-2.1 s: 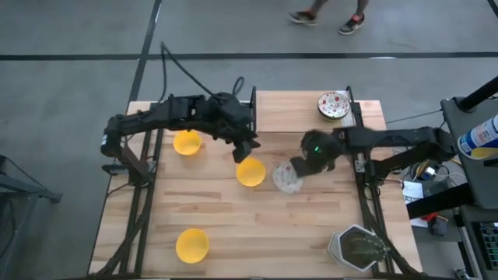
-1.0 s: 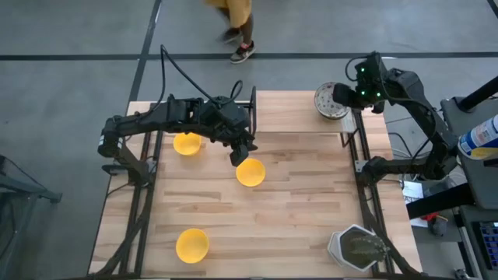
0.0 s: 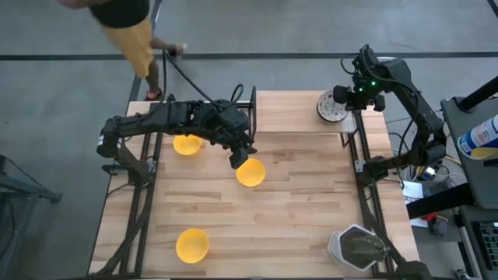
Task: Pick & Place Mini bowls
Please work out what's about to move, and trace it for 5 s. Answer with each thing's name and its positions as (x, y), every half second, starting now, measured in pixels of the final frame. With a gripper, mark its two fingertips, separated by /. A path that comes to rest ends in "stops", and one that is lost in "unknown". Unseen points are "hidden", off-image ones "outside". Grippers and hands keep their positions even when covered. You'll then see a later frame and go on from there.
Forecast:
robot's left gripper: (252, 141)/(255, 149) (252, 141)/(255, 150) (252, 142)/(255, 151) (252, 143)/(255, 151) (250, 144)/(253, 152) (243, 147)/(246, 156) (233, 158)/(237, 165) (232, 161)/(237, 166) (234, 167)/(240, 171) (241, 169)/(241, 169) (250, 156)/(250, 156)
robot's right gripper: (344, 109)/(345, 110) (342, 109)/(349, 110) (341, 106)/(349, 108) (344, 105)/(352, 107) (348, 100)/(356, 101) (347, 99)/(355, 100) (331, 103)/(338, 103) (320, 106)/(326, 105) (321, 106)/(326, 105) (313, 117)/(318, 115) (292, 136)/(298, 134)

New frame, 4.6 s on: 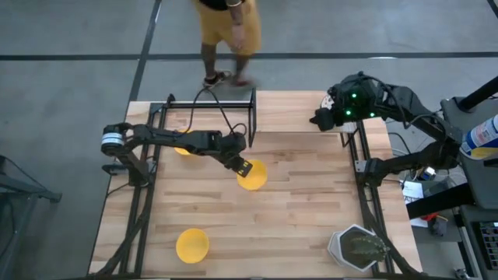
yellow mini bowl: (252, 174) (253, 167) (254, 159) (253, 162) (252, 164) (252, 166) (253, 160) (267, 131) (274, 119) (278, 114) (282, 109)
robot's left gripper: (244, 166)/(244, 166) (247, 154)/(247, 154) (245, 150)/(245, 150) (243, 153)/(243, 153) (243, 154)/(243, 154) (244, 154)/(246, 156) (241, 135)/(245, 140) (230, 128)/(233, 133) (225, 132)/(229, 137) stops
robot's right gripper: (310, 120)/(315, 119) (288, 140)/(293, 138) (267, 156)/(273, 154) (265, 159)/(271, 157) (266, 161)/(268, 161) (265, 161)/(265, 161) (267, 159)/(267, 159) (281, 129)/(281, 129) (294, 106)/(294, 106) stops

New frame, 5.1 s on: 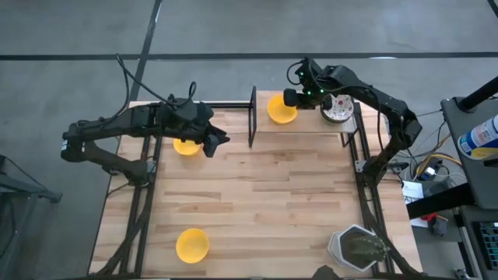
yellow mini bowl: (188, 142) (188, 142) (188, 142) (188, 142) (188, 142) (185, 145) (182, 148) (198, 152) (226, 157) (224, 170) (217, 179)
robot's left gripper: (225, 132)/(228, 137) (225, 132)/(228, 137) (215, 134)/(219, 139) (203, 137)/(208, 142) (192, 144)/(197, 148) (190, 149)/(195, 152) (188, 153)/(191, 156) (205, 151)/(205, 151) (222, 160)/(222, 160) (215, 168)/(215, 168) (206, 173)/(206, 173)
robot's right gripper: (296, 108)/(296, 108) (294, 108)/(297, 108) (290, 109)/(297, 110) (279, 114)/(285, 114) (270, 115)/(275, 114) (268, 110)/(272, 110) (268, 108)/(272, 107) (268, 109)/(272, 108) (268, 118)/(271, 115) (259, 143)/(257, 138) (240, 164)/(236, 159)

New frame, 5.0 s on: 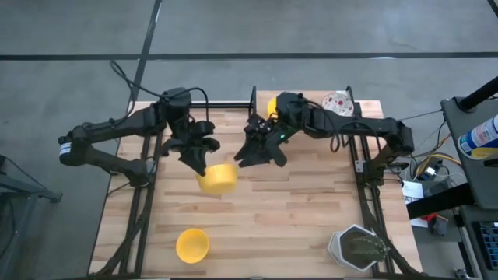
yellow mini bowl: (217, 179) (216, 181) (222, 182) (223, 177) (244, 162) (272, 141) (282, 114) (281, 107) (283, 107) stops
robot's left gripper: (206, 173)/(206, 173) (206, 174)/(206, 174) (214, 168)/(213, 168) (236, 138)/(232, 141) (229, 114)/(227, 119) (228, 115)/(225, 120) (229, 117)/(226, 121) (229, 120)/(227, 125) stops
robot's right gripper: (240, 164)/(236, 159) (238, 176)/(232, 171) (239, 179)/(238, 179) (236, 178)/(236, 178) (242, 169)/(242, 169) (265, 154)/(265, 154) (278, 126)/(278, 126) (273, 116)/(273, 116) (276, 109)/(276, 109) (278, 116)/(278, 116) (276, 119)/(279, 114)

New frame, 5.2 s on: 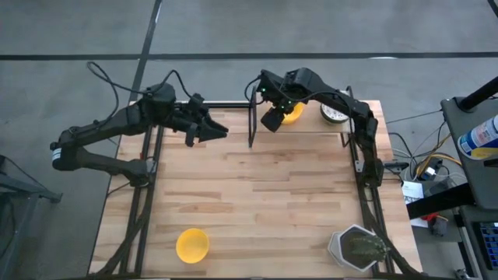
yellow mini bowl: (192, 246) (192, 246) (192, 246) (192, 246) (192, 246) (192, 245) (200, 231) (219, 191) (230, 153) (226, 139) (226, 137)
robot's left gripper: (227, 128)/(226, 132) (208, 161)/(208, 166) (194, 192)/(193, 199) (186, 211)/(188, 219) (189, 224)/(190, 231) (189, 227)/(191, 233) (196, 223)/(196, 223) (218, 182)/(218, 182) (224, 139)/(224, 139) (215, 127)/(215, 127) (216, 124)/(216, 124)
robot's right gripper: (275, 117)/(280, 110) (264, 115)/(270, 108) (257, 115)/(262, 108) (255, 125)/(260, 117) (255, 129)/(259, 121) (255, 129)/(259, 121) (256, 131)/(260, 122) (256, 145)/(260, 138) (249, 150)/(253, 144) (240, 141)/(244, 137) (238, 132)/(241, 129)

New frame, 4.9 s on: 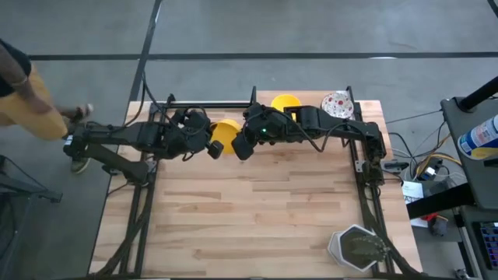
yellow mini bowl: (226, 137) (226, 136) (244, 127) (269, 108) (281, 95) (283, 104) stops
robot's left gripper: (216, 124)/(216, 124) (214, 119)/(217, 122) (206, 106)/(212, 112) (207, 120)/(211, 126) (207, 121)/(211, 127) (207, 121)/(211, 128) (207, 121)/(211, 128) (207, 128)/(210, 132) (207, 144)/(207, 144) (182, 138)/(182, 138) (184, 145)/(184, 145)
robot's right gripper: (238, 133)/(242, 130) (241, 129)/(241, 129) (248, 127)/(248, 127) (285, 101)/(285, 101) (295, 91)/(295, 91) (297, 104)/(297, 104) (292, 103)/(297, 102) (282, 108)/(289, 106) (247, 127)/(247, 127) (278, 135)/(278, 135) (295, 151)/(295, 151)

